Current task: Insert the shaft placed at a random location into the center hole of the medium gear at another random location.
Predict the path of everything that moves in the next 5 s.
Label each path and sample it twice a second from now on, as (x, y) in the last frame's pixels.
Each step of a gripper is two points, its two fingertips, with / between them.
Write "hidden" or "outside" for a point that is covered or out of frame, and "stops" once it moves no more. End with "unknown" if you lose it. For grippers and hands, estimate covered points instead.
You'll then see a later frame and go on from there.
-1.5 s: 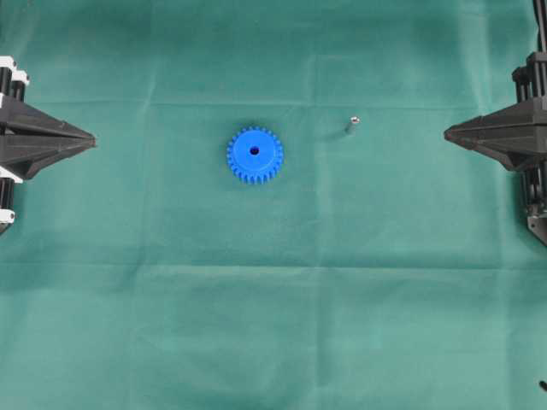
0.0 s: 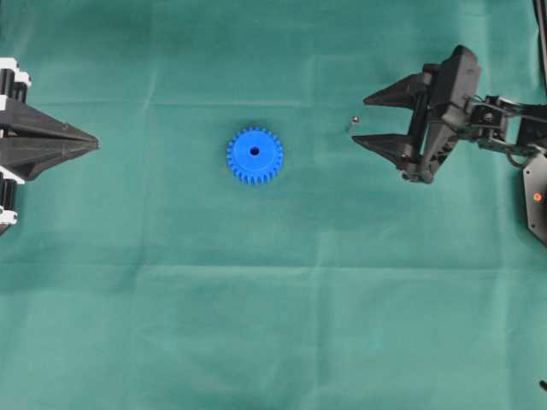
small metal shaft: (352, 126) (352, 125) (351, 124) (351, 119) (350, 106) (329, 113) (293, 122) (252, 132) (253, 136) stops
robot's right gripper: (350, 139)/(362, 97) (342, 137)/(355, 97) (348, 121)/(350, 115) (347, 116)/(349, 109) (351, 101)/(353, 94) (333, 108)/(335, 101) (273, 124)/(274, 116) (244, 129)/(245, 121) (244, 134)/(246, 126) (244, 137)/(245, 129) (242, 130)/(243, 122)

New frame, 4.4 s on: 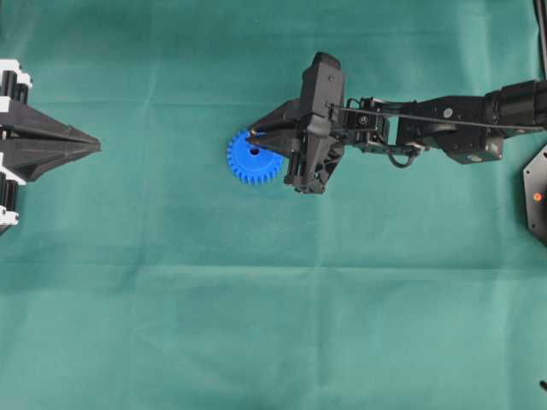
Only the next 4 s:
robot's right gripper: (244, 137)/(245, 129) (243, 132)/(244, 125) (244, 132)/(245, 124) (243, 141)/(245, 133) (245, 143)/(246, 136) (245, 147)/(247, 140) (246, 150)/(247, 142) (245, 155)/(248, 136) (246, 158)/(253, 118)

